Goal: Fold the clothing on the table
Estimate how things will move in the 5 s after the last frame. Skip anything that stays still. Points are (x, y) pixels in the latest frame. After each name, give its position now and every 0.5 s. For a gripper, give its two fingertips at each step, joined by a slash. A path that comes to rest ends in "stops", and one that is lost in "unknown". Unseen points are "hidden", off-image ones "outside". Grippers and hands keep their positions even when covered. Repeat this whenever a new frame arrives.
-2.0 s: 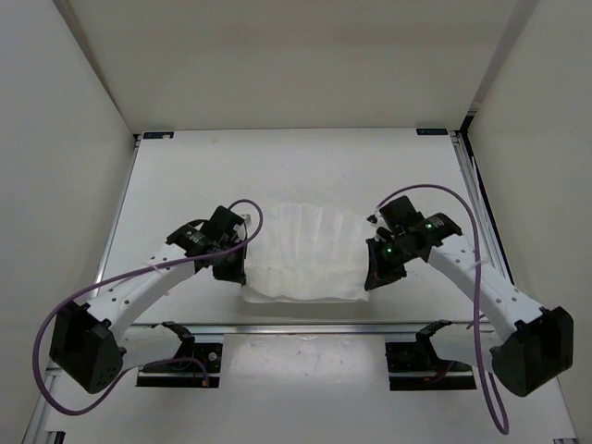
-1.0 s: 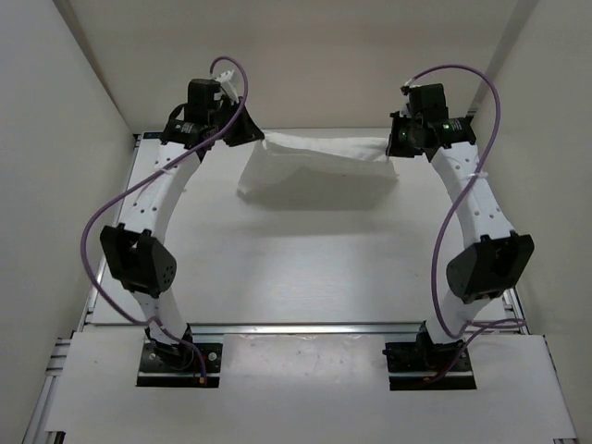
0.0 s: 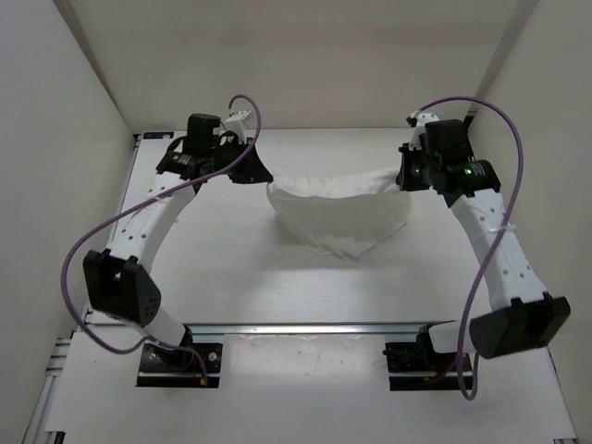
white pleated skirt: (340, 211) (322, 236) (315, 208) (321, 161) (314, 243) (314, 258) (316, 257) (314, 260) (311, 263) (321, 252) (332, 241)
robot's left gripper: (271, 177)/(271, 177) (273, 204)/(273, 204) (272, 154)/(272, 154) (262, 138)/(262, 138) (257, 267)/(257, 267) (247, 291)/(247, 291) (254, 252)/(254, 252) (255, 241)/(255, 241) (248, 255)/(248, 255) (261, 218)/(261, 218) (286, 207)/(286, 207)
robot's right gripper: (398, 180)/(398, 180) (386, 188)/(386, 188) (396, 172)/(396, 172) (397, 161)/(397, 161) (370, 292)/(370, 292) (369, 321)/(369, 321) (369, 307)/(369, 307) (372, 276)/(372, 276) (366, 312)/(366, 312) (371, 270)/(371, 270) (376, 263)/(376, 263)

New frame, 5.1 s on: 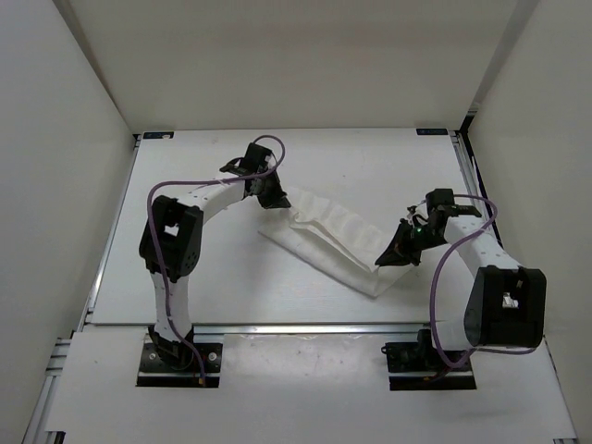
white pleated skirt: (334, 240) (335, 240) (333, 241) (332, 240) (317, 238) (302, 238) (301, 237) (304, 233) (306, 230) (300, 228) (293, 228)
robot's left gripper: (289, 205)/(289, 205) (294, 177)/(315, 164) (283, 199)/(305, 187) (285, 217)/(307, 207) (260, 224)/(282, 213) (247, 233)/(270, 221) (246, 234)/(269, 221) (256, 239)/(280, 228) (265, 243)/(290, 234) (265, 243)/(289, 234) (261, 241)/(284, 232)
robot's right gripper: (377, 263)/(377, 263) (388, 244)/(392, 250) (395, 250)/(407, 260) (380, 281)/(393, 293) (376, 266)/(394, 287) (362, 250)/(379, 268) (358, 250)/(358, 250) (381, 262)/(381, 262) (364, 213)/(364, 213) (311, 208)/(311, 208) (289, 201)/(289, 201)

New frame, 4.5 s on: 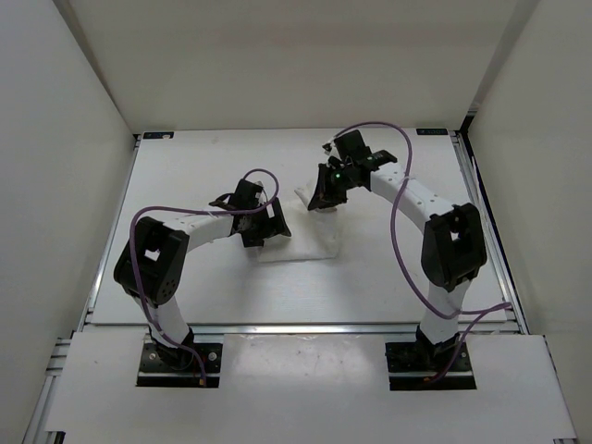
white pleated skirt: (300, 228) (293, 228) (287, 228) (287, 228) (287, 227) (287, 227) (287, 227) (286, 227) (277, 233) (261, 245) (259, 242)
robot's left gripper: (265, 243)/(289, 234) (260, 241)/(284, 232) (255, 241)/(279, 231) (225, 220)/(250, 207) (256, 216)/(281, 205) (288, 216)/(291, 215) (293, 215)/(304, 211) (298, 222)/(298, 222) (257, 238)/(257, 238) (226, 262)/(226, 262) (226, 244)/(226, 244)
robot's right gripper: (311, 208)/(311, 208) (289, 201)/(289, 201) (273, 202)/(282, 212) (276, 186)/(285, 200) (308, 175)/(323, 184) (327, 214)/(347, 219) (332, 218)/(352, 223) (334, 219)/(354, 224) (328, 222)/(347, 226) (302, 216)/(302, 216) (291, 232)/(291, 232)

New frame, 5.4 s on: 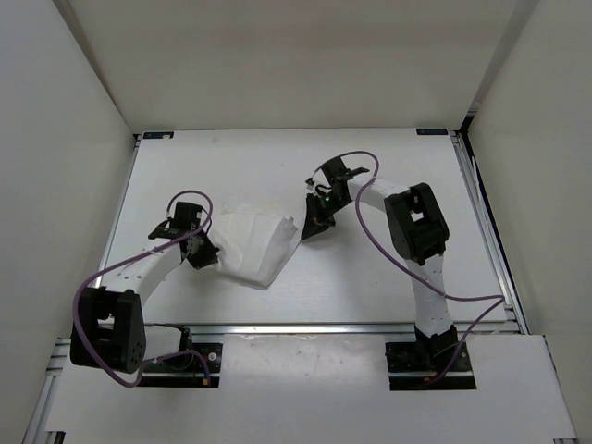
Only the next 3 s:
robot's left gripper: (215, 260)/(215, 260) (199, 278)/(223, 261) (189, 250)/(215, 233) (190, 251)/(216, 234) (187, 243)/(211, 226) (185, 239)/(212, 224) unknown
robot's right gripper: (302, 238)/(302, 238) (291, 221)/(294, 221) (278, 242)/(280, 242) (308, 233)/(310, 233) (358, 209)/(371, 210) (393, 220)/(412, 226) unknown

